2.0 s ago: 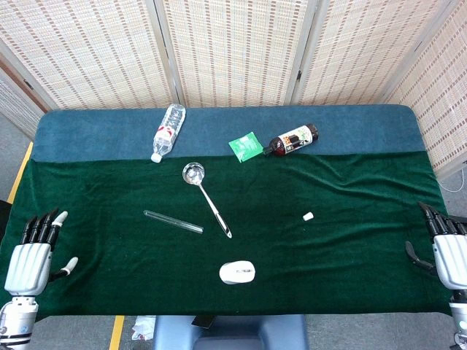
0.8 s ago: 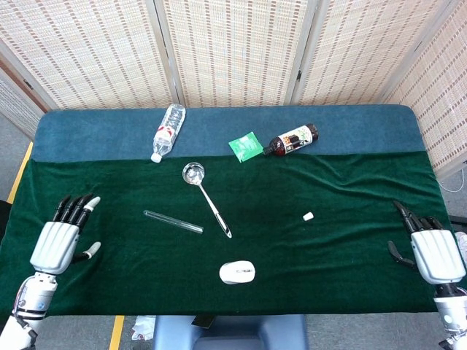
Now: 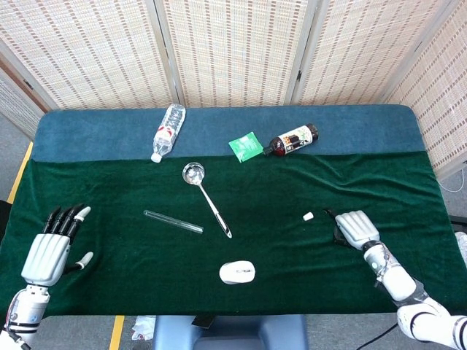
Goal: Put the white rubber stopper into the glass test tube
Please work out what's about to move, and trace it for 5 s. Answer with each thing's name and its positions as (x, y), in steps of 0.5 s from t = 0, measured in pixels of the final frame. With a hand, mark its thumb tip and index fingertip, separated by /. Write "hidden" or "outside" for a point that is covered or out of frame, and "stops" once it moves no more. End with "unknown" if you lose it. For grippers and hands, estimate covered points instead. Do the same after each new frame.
white rubber stopper: (308, 217) (308, 217) (303, 220) (302, 220) (302, 220) (302, 220) (302, 220) (302, 220) (302, 220) (302, 219) (324, 209)
left hand: (91, 254)/(89, 209) (90, 256)/(88, 211) (90, 256)/(88, 211) (91, 256)/(88, 211) (93, 255)/(90, 210) (93, 257)/(90, 211) (90, 257)/(87, 212) (89, 258)/(86, 213) (89, 258)/(85, 213) (92, 254)/(91, 210) (123, 241)/(131, 208)
right hand: (336, 228)/(325, 210) (325, 227)/(314, 212) (317, 231)/(303, 216) (318, 233)/(306, 212) (324, 232)/(314, 196) (319, 228)/(310, 202) (306, 226)/(301, 206) (303, 225)/(298, 209) (303, 225)/(298, 211) (303, 223)/(300, 212) (325, 214)/(323, 203)

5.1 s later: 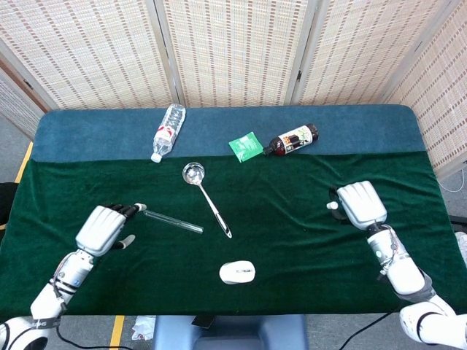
white rubber stopper: (332, 206) (338, 209) (341, 211) (340, 212) (341, 213) (340, 212) (338, 212) (320, 210) (271, 214) (243, 224) (235, 227)
glass test tube: (173, 222) (173, 222) (173, 222) (173, 222) (173, 222) (173, 222) (171, 222) (175, 222) (189, 229) (199, 233) (202, 235)
left hand: (134, 237)/(144, 207) (162, 233)/(174, 211) (180, 229)/(188, 214) (180, 231)/(187, 216) (177, 229)/(183, 215) (174, 227)/(179, 217) (174, 228)/(177, 217) (180, 227)/(182, 216) (196, 234)/(199, 222) (208, 237)/(210, 225) (212, 239)/(215, 227)
right hand: (333, 211)/(331, 200) (339, 214)/(338, 203) (341, 216)/(341, 205) (342, 217)/(341, 206) (343, 218)/(342, 206) (341, 217)/(341, 206) (339, 217)/(338, 206) (322, 215)/(320, 204) (275, 219)/(270, 207) (247, 228)/(241, 217) (239, 232)/(233, 220)

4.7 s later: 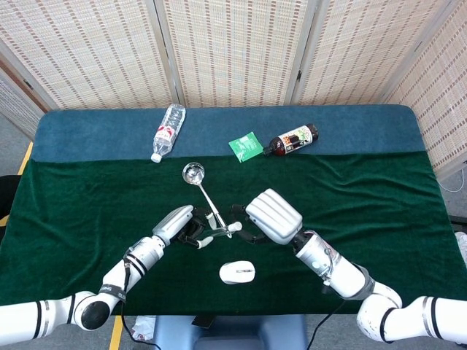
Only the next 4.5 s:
white rubber stopper: (235, 227) (235, 227) (234, 227) (232, 228) (229, 228) (230, 227) (225, 233) (205, 226) (193, 225) (191, 224)
glass test tube: (201, 235) (202, 235) (202, 235) (200, 235) (199, 235) (200, 234) (197, 230) (173, 218) (162, 219) (161, 221)
left hand: (212, 238)/(215, 227) (212, 239)/(215, 227) (212, 239)/(215, 227) (211, 238)/(213, 227) (209, 238)/(212, 227) (209, 238)/(211, 227) (198, 235)/(201, 224) (178, 225)/(181, 214) (167, 225)/(169, 215) (160, 227)/(165, 206)
right hand: (239, 232)/(233, 220) (239, 232)/(232, 221) (238, 233)/(231, 221) (236, 233)/(228, 221) (233, 233)/(225, 222) (234, 232)/(227, 220) (240, 222)/(220, 194) (287, 208)/(272, 176) (324, 208)/(312, 176) (347, 209)/(339, 176)

